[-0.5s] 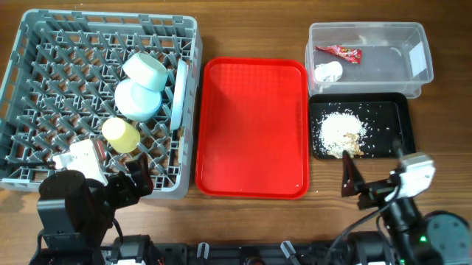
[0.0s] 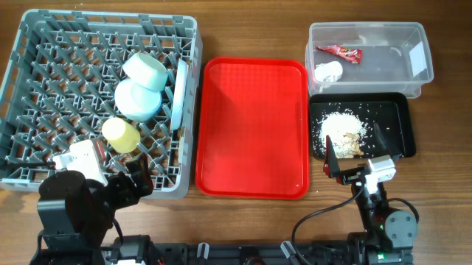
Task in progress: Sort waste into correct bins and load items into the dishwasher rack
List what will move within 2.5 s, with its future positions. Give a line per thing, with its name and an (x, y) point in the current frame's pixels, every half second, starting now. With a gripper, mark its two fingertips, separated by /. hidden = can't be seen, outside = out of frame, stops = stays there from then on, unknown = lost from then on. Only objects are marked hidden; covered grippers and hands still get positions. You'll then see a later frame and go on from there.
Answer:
robot's left gripper: (101, 167)/(144, 155) (101, 167)/(144, 155) (102, 169)/(144, 158) (116, 134)/(157, 136) (125, 139)/(164, 141) (125, 139)/(164, 141)
robot's right gripper: (328, 135)/(373, 124) (321, 141)/(361, 130) stops

